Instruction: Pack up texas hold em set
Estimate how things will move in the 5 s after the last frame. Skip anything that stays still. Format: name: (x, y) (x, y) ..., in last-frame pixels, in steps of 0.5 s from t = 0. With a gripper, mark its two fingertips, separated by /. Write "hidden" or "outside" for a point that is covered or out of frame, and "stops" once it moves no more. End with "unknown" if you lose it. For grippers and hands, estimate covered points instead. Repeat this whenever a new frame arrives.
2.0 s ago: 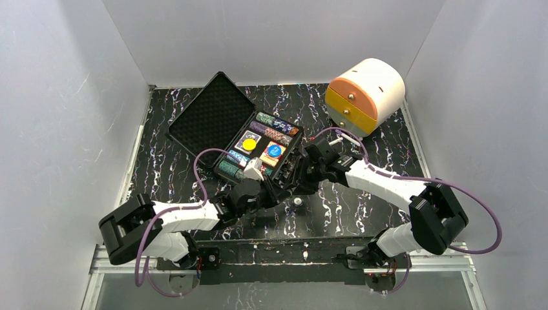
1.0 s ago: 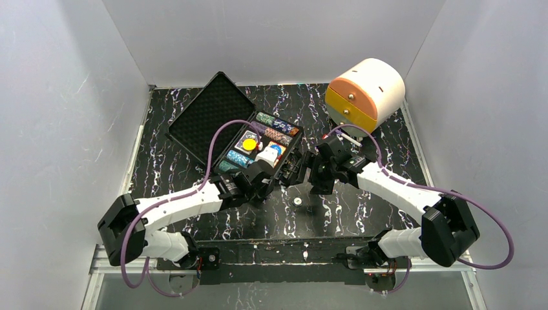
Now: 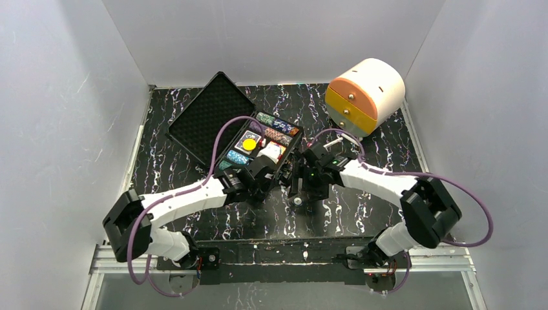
robot's left gripper: (257, 179)/(265, 183) (240, 161)/(257, 165) (241, 166)/(258, 169) (247, 184)/(270, 187) (263, 197)/(283, 198) (274, 191)/(283, 188) (280, 182)/(281, 182) (273, 178)/(275, 178) (255, 185)/(257, 186) (254, 180)/(256, 181) (257, 181)/(258, 182)
robot's right gripper: (290, 196)/(309, 199) (287, 202)/(307, 200) (291, 200)/(304, 199) (294, 199)/(303, 199) (285, 191)/(294, 192) (276, 185)/(285, 188) (276, 179)/(284, 183) (295, 158)/(312, 167) (298, 165)/(316, 175) stops

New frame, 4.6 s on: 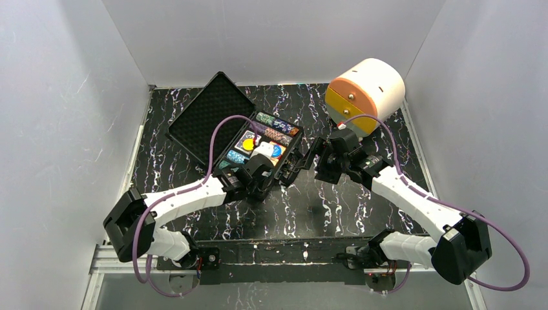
robot's left gripper: (256, 180)/(257, 180) (255, 181)/(257, 181) (254, 181)/(255, 182) (249, 191)/(251, 192) (250, 189)/(251, 190) (249, 190)/(250, 191) (250, 190)/(251, 191) stops
robot's right gripper: (298, 166)/(315, 176) (298, 168)/(316, 178) (297, 168)/(315, 178) (296, 168)/(313, 178) (295, 169)/(312, 178) (295, 170)/(312, 180) (296, 172)/(313, 181) (293, 174)/(310, 183) (292, 174)/(309, 183) (287, 179)/(291, 181) (266, 178)/(268, 178)

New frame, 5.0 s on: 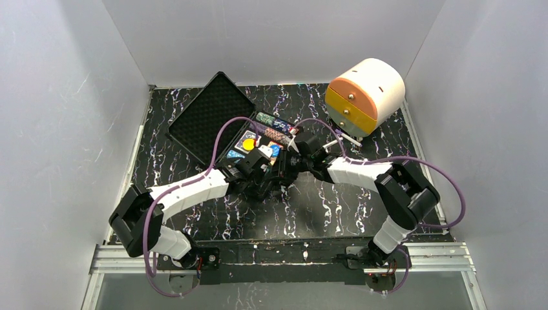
robot's left gripper: (252, 187)/(253, 187) (253, 186)/(254, 187) (252, 186)/(253, 187) (253, 183)/(254, 184) (256, 172)/(257, 173) (257, 181)/(258, 181) (254, 187)/(256, 187) (254, 186)/(257, 187) (252, 184)/(255, 186) (235, 180)/(252, 184) (194, 158)/(218, 154)
robot's right gripper: (265, 177)/(266, 178) (257, 178)/(259, 178) (260, 178)/(260, 178) (259, 178)/(259, 178) (258, 178)/(259, 178) (255, 179)/(258, 179) (254, 179)/(258, 179) (255, 178)/(259, 179) (255, 178)/(259, 179) (254, 178)/(260, 178) (242, 186)/(257, 182)

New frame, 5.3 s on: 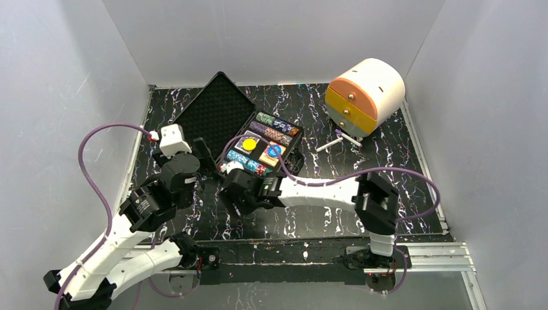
dark-rimmed poker chip: hidden hidden (240, 211) (240, 211) (237, 212) (215, 224) (210, 226) hidden hidden hidden hidden
robot's left gripper: (183, 155)/(208, 149) (180, 155)/(206, 148) (180, 156)/(206, 148) (180, 157)/(206, 149) (182, 167)/(210, 157) (184, 173)/(212, 164) (166, 155)/(195, 143) (165, 149)/(195, 138) stops
robot's right gripper: (232, 214)/(248, 204) (231, 215)/(246, 204) (236, 212)/(244, 205) (237, 212)/(246, 206) (241, 210)/(249, 205) (239, 197)/(248, 193) (215, 214)/(230, 204) (205, 226)/(220, 211) (203, 232)/(218, 214) (209, 227)/(218, 216) (212, 222)/(221, 213)

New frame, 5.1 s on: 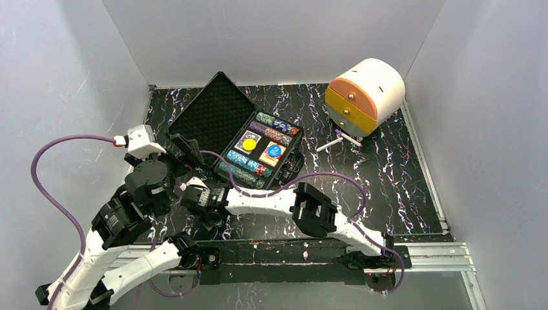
robot's left gripper: (165, 150)/(196, 139) (168, 151)/(198, 141) (173, 154)/(203, 144) (181, 158)/(210, 149) (183, 164)/(212, 156) (191, 179)/(219, 171) (200, 182)/(226, 176) (195, 181)/(222, 173) stops
robot's right gripper: (212, 223)/(223, 212) (217, 220)/(224, 213) (227, 220)/(234, 213) (247, 224)/(258, 214) (250, 223)/(258, 216) (258, 221)/(265, 216) (263, 222)/(279, 214) (258, 228)/(272, 219) (258, 227)/(270, 220) stops

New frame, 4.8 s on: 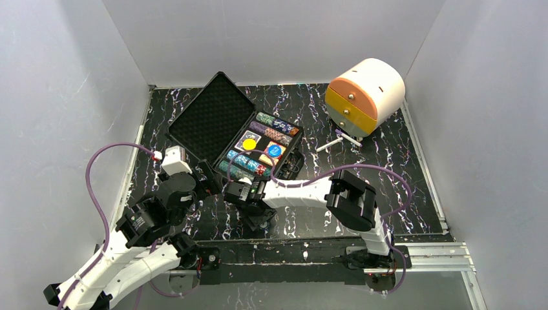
dark-rimmed poker chip: (262, 224) hidden hidden hidden hidden (298, 194) hidden hidden hidden hidden hidden
robot's left gripper: (194, 180)/(221, 173) (196, 180)/(223, 173) (202, 183)/(228, 176) (223, 193)/(245, 187) (261, 201)/(277, 200) (285, 199)/(300, 201) (290, 192)/(296, 192) (295, 192)/(296, 192) (283, 190)/(285, 191) (259, 188)/(261, 188) (256, 182)/(257, 183)
robot's right gripper: (258, 227)/(268, 219) (259, 224)/(268, 218) (267, 218)/(276, 213) (284, 206)/(294, 204) (294, 197)/(303, 199) (293, 190)/(302, 195) (292, 190)/(300, 195) (290, 189)/(299, 195) (298, 175)/(313, 186) stops

